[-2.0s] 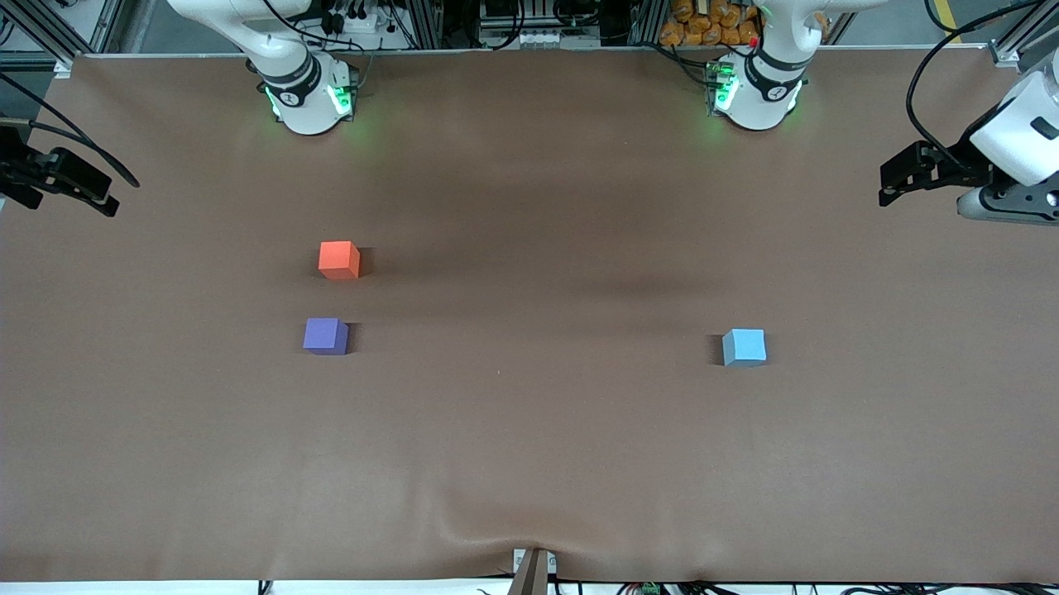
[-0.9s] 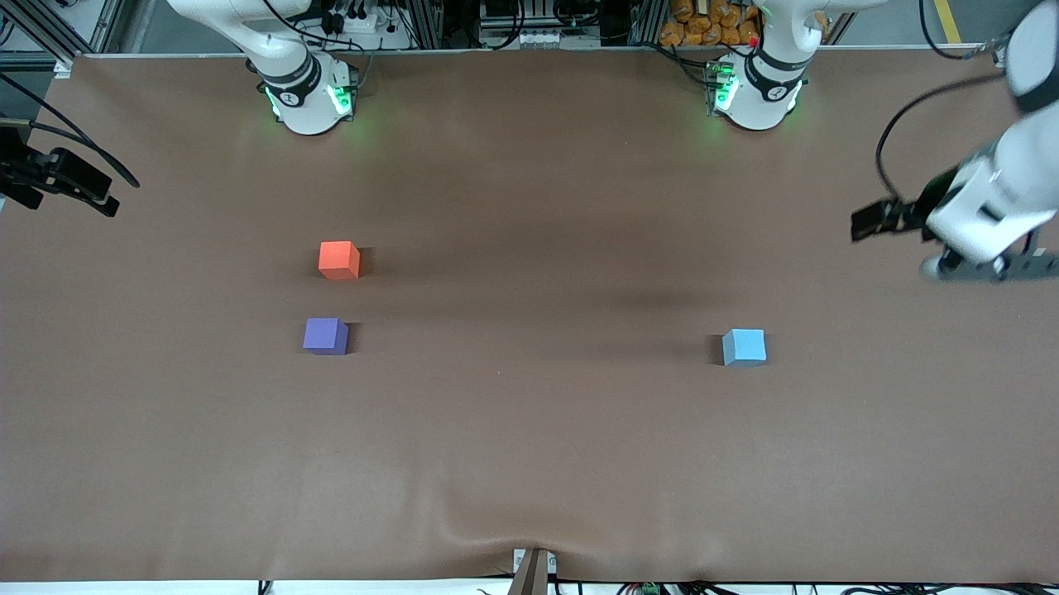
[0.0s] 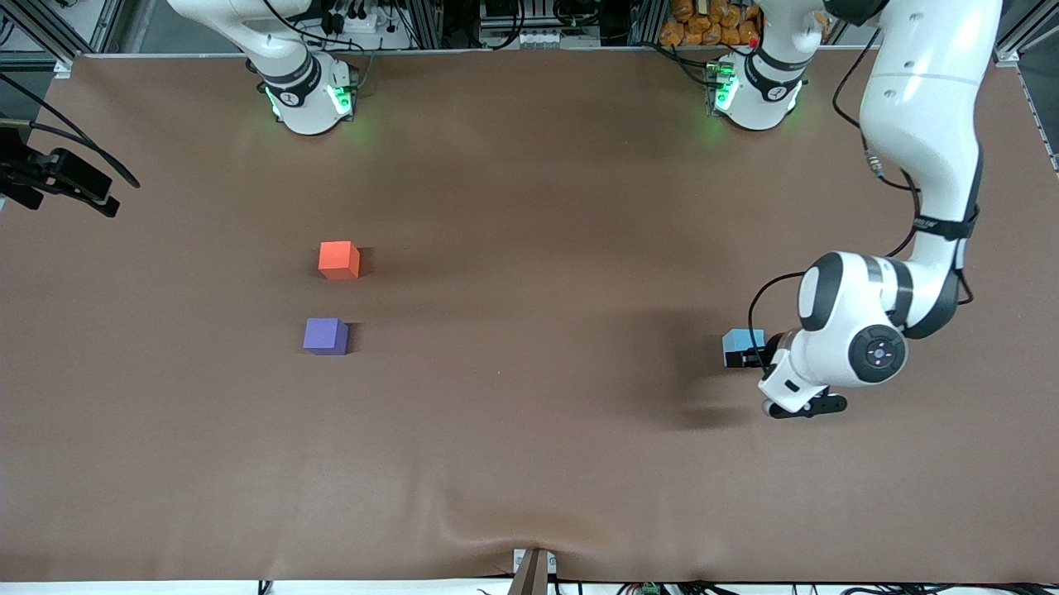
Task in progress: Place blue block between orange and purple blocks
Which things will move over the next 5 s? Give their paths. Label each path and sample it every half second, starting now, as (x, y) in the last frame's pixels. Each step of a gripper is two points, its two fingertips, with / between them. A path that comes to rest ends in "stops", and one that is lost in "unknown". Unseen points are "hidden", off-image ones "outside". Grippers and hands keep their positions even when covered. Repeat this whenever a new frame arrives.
blue block: (745, 347) (742, 347) (726, 347) (666, 326) (557, 280) (508, 258) hidden hidden (508, 258) stops
robot's left gripper: (734, 358)/(779, 352) (726, 356)/(770, 350) (724, 349)/(754, 346) (656, 333)/(684, 336) (532, 269)/(557, 270) (494, 250)/(521, 252) (478, 271)/(524, 273) (619, 334)/(675, 327) (845, 313)/(903, 308) (840, 252)/(898, 251) (859, 220)/(926, 228)
robot's right gripper: (43, 204)/(113, 211) (43, 204)/(113, 210) (43, 203)/(114, 210) (44, 203)/(114, 210) (44, 203)/(114, 209) (44, 203)/(115, 209) (63, 212)/(132, 218) (186, 241)/(250, 237) (329, 266)/(384, 267) (432, 276)/(480, 280) (463, 275)/(507, 282)

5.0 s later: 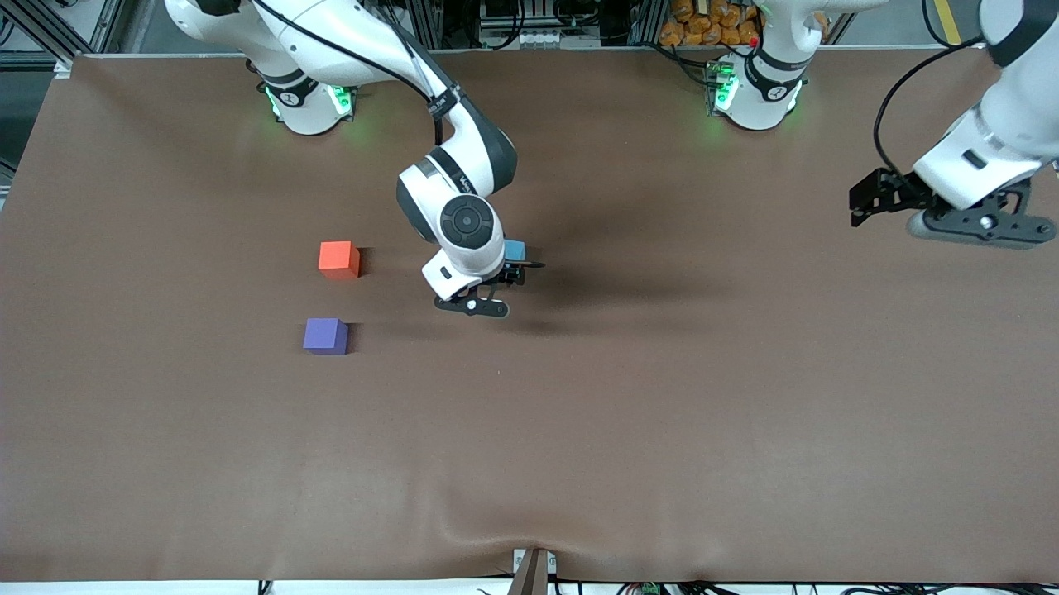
blue block: (508, 258) (508, 258) (508, 258) (508, 258) (456, 266) (392, 277) (334, 286) stops
robot's left gripper: (857, 221)/(924, 229) (887, 196)/(958, 201) (878, 194)/(948, 200) (887, 199)/(958, 204) (888, 201)/(959, 206) (889, 201)/(960, 206) (888, 203)/(959, 208) (886, 214)/(954, 218) stops
robot's right gripper: (463, 276)/(507, 282) (479, 259)/(522, 266) (486, 247)/(528, 253) (497, 250)/(523, 254) (484, 260)/(509, 264) (382, 266)/(407, 267) (314, 277)/(338, 277) (317, 274)/(340, 274) (309, 282)/(331, 281) stops

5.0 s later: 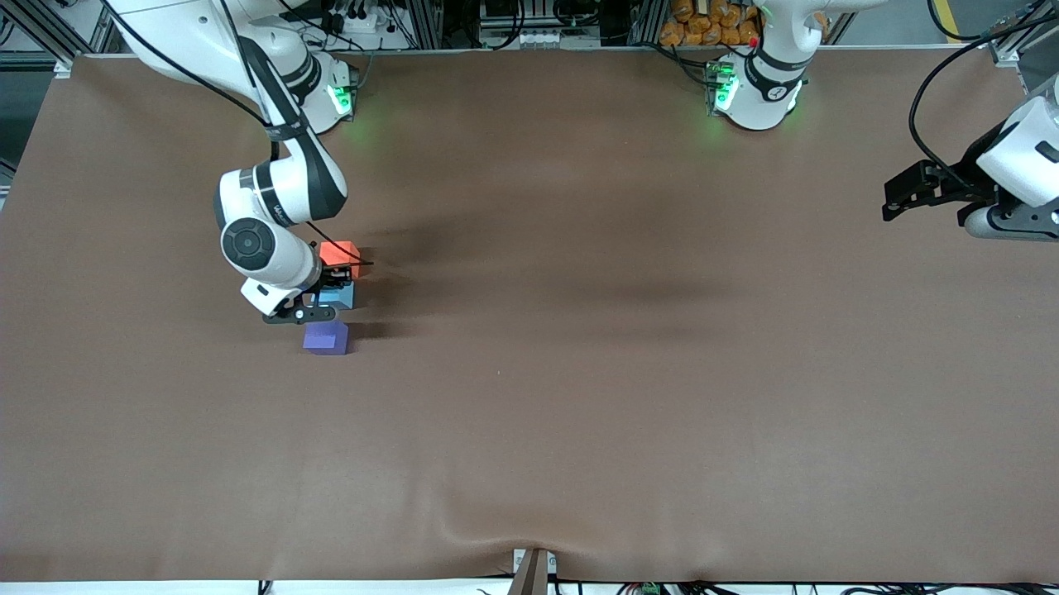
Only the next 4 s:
robot's right gripper: (316, 285)/(338, 284) (318, 285)/(339, 284) (308, 287)/(347, 285) (277, 291)/(326, 290) (168, 291)/(225, 298) (42, 238)/(104, 253) (17, 197)/(86, 203) (31, 182)/(102, 188) (31, 182)/(105, 187)

